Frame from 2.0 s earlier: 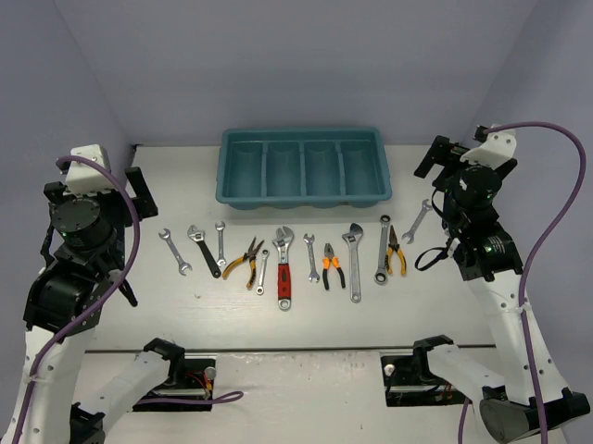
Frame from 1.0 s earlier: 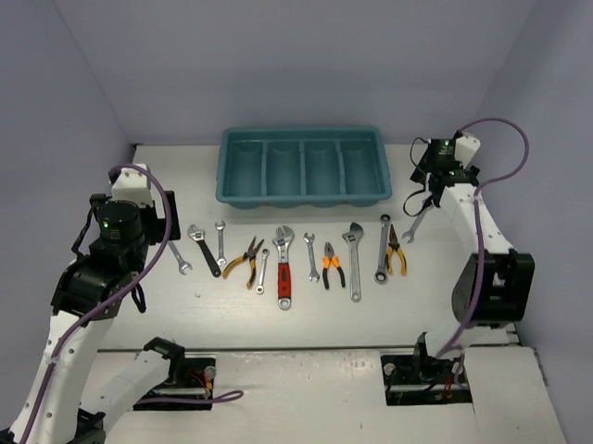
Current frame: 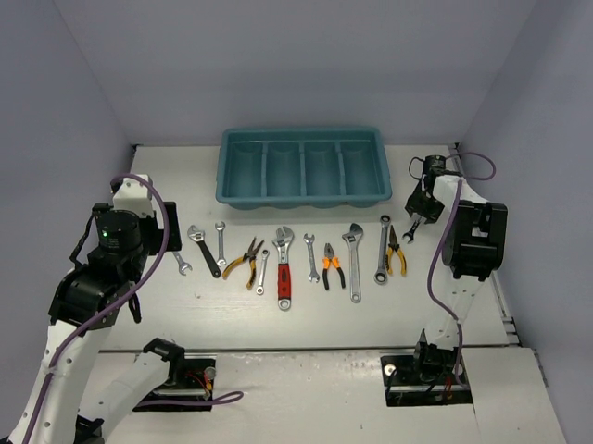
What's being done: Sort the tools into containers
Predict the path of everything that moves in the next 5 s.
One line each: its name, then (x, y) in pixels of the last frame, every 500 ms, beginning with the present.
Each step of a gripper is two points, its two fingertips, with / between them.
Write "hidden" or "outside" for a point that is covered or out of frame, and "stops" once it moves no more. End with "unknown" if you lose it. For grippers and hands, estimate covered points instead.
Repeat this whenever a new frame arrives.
silver open-end wrench: (417, 221) (418, 221) (420, 199) (421, 175) (382, 128) (356, 170) (359, 180) stops
robot's left gripper: (131, 224)/(173, 223) (132, 226)/(174, 225) (131, 226)/(173, 225) (132, 226)/(174, 225) (135, 229)/(177, 227) (131, 236)/(173, 233) (130, 237)/(172, 233) (134, 234)/(175, 231) (139, 234)/(179, 231) stops
robot's right gripper: (413, 216)/(426, 223) (415, 217)/(425, 222) (423, 219)/(427, 222) (423, 174)/(428, 175) (377, 128)/(382, 127) (349, 166)/(363, 165) (344, 166)/(365, 165) (312, 228)/(331, 226) (308, 251)/(320, 250) (307, 253)/(317, 252) (307, 255)/(311, 254)

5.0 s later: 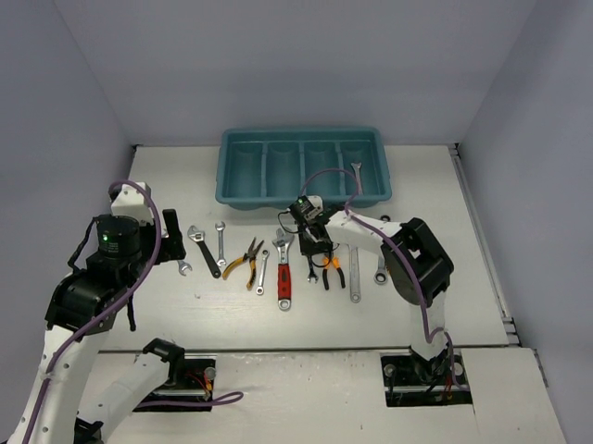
silver open-end wrench: (309, 258) (320, 215) (366, 150) (359, 178) (355, 183) stops
silver open-end wrench: (175, 252) (175, 252) (175, 252) (175, 252) (175, 252) (175, 252) (175, 252) (176, 251) (181, 257) (191, 256) (215, 244)
robot's left gripper: (139, 237)/(180, 233) (138, 237)/(179, 233) (141, 242)/(181, 237) (153, 246)/(191, 238) (153, 247)/(183, 233) (165, 248)/(187, 239) (164, 257)/(180, 249) (170, 246)/(173, 244) (177, 254)/(180, 252) (188, 251)/(191, 249) (212, 238)/(215, 236)
robot's right gripper: (306, 255)/(311, 254) (324, 200)/(328, 200) (364, 151)/(368, 151) (354, 175)/(369, 174) (371, 162)/(393, 162) (380, 199)/(403, 200) (377, 210)/(398, 210) (373, 211)/(395, 212) (346, 223)/(367, 220) (292, 231)/(309, 226) (239, 245)/(254, 238)

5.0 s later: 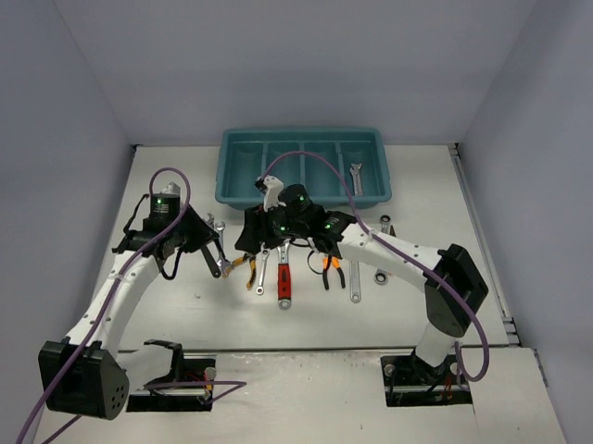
silver open-end wrench: (217, 243) (219, 241) (222, 241) (231, 237) (281, 205) (365, 165) (362, 170) (360, 175) stops
robot's left gripper: (212, 237)/(215, 235) (215, 234)/(217, 232) (217, 234)/(220, 232) (219, 233)/(221, 231) (184, 234)/(210, 220) (180, 254)/(208, 242) (186, 257)/(214, 246) (199, 251)/(220, 245) (213, 244)/(227, 242) (218, 244)/(222, 244) (222, 248)/(225, 247)
robot's right gripper: (236, 245)/(252, 237) (221, 244)/(235, 237) (220, 244)/(227, 241) (221, 245)/(223, 244) (284, 208)/(286, 207) (367, 159)/(370, 159) (351, 173)/(361, 172) (369, 143)/(384, 143) (376, 186)/(395, 187) (377, 199)/(397, 200) (348, 211)/(367, 209)

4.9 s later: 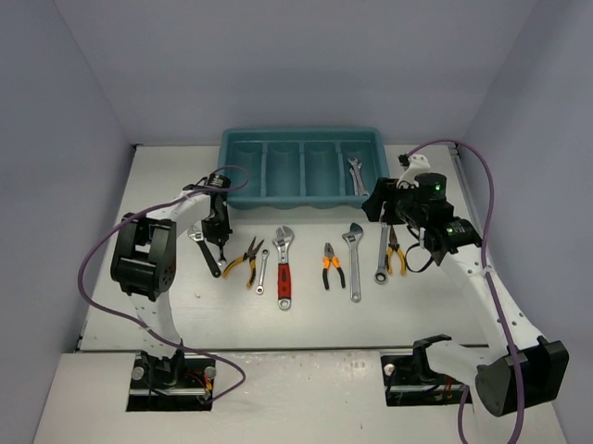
small silver open-end wrench: (221, 244) (233, 228) (254, 229) (257, 233) (259, 233) (268, 231) (352, 173) (365, 167) (361, 180) stops
robot's left gripper: (220, 245)/(222, 244) (231, 230)/(234, 229) (252, 229)/(255, 229) (257, 234)/(260, 234) (260, 234)/(263, 234) (259, 233)/(265, 233) (224, 241)/(251, 239) (213, 250)/(241, 248) (211, 252)/(239, 251) (218, 244)/(246, 244) (219, 247)/(246, 247)
robot's right gripper: (363, 206)/(382, 205) (304, 221)/(321, 217) (262, 219)/(278, 215) (253, 218)/(269, 215) (254, 218)/(267, 216) (258, 215)/(261, 214) (349, 158)/(353, 158) (358, 160)/(362, 160) (362, 159)/(376, 160) (375, 230)/(388, 233) (373, 243)/(384, 245)

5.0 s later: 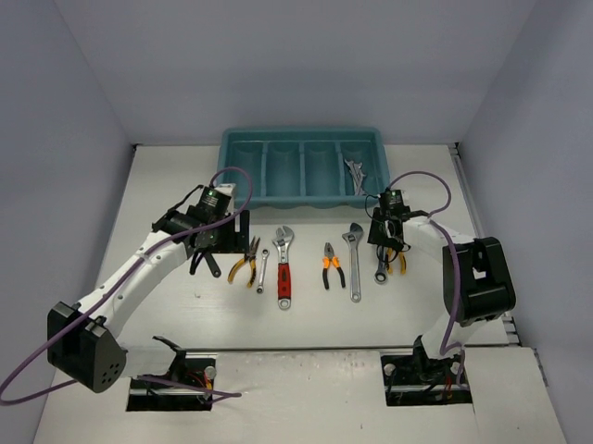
large silver ring wrench: (383, 250) (383, 250) (382, 250) (372, 252) (370, 256) (364, 221) (331, 165) (323, 166) (322, 176) stops
robot's left gripper: (218, 248)/(246, 248) (217, 249)/(245, 249) (217, 252)/(245, 251) (217, 254)/(245, 253) (216, 255)/(244, 255) (216, 255)/(244, 254) (211, 255)/(240, 255) (205, 259)/(233, 257) (222, 266)/(246, 265) (252, 266)/(266, 266) (258, 271)/(268, 272)
robot's right gripper: (373, 242)/(384, 244) (377, 243)/(388, 245) (378, 244)/(385, 246) (365, 252)/(371, 253) (367, 262)/(373, 263) (358, 207)/(364, 208) (322, 156)/(327, 156) (321, 167)/(326, 167) (318, 168)/(335, 167) (365, 149)/(386, 149) (372, 205)/(393, 205)

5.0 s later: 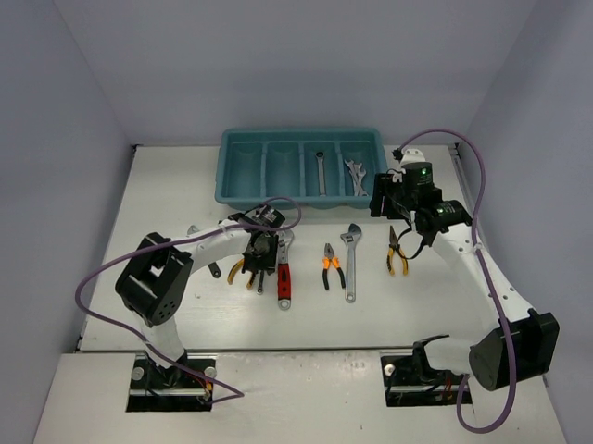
small silver ring wrench: (262, 272) (265, 270) (283, 240) (325, 174) (316, 169) (318, 173) stops
robot's left gripper: (258, 271)/(268, 272) (263, 270)/(265, 270) (281, 236)/(284, 236) (328, 177)/(331, 178) (315, 173)/(318, 173) (306, 170)/(325, 169) (262, 196)/(284, 198) (235, 251)/(256, 256) (242, 265)/(253, 266) (250, 273)/(253, 273) (246, 252)/(250, 252)
robot's right gripper: (372, 204)/(393, 205) (372, 203)/(393, 203) (375, 201)/(396, 201) (380, 210)/(401, 214) (376, 219)/(397, 222) (376, 223)/(396, 226) (374, 226)/(394, 228) stops

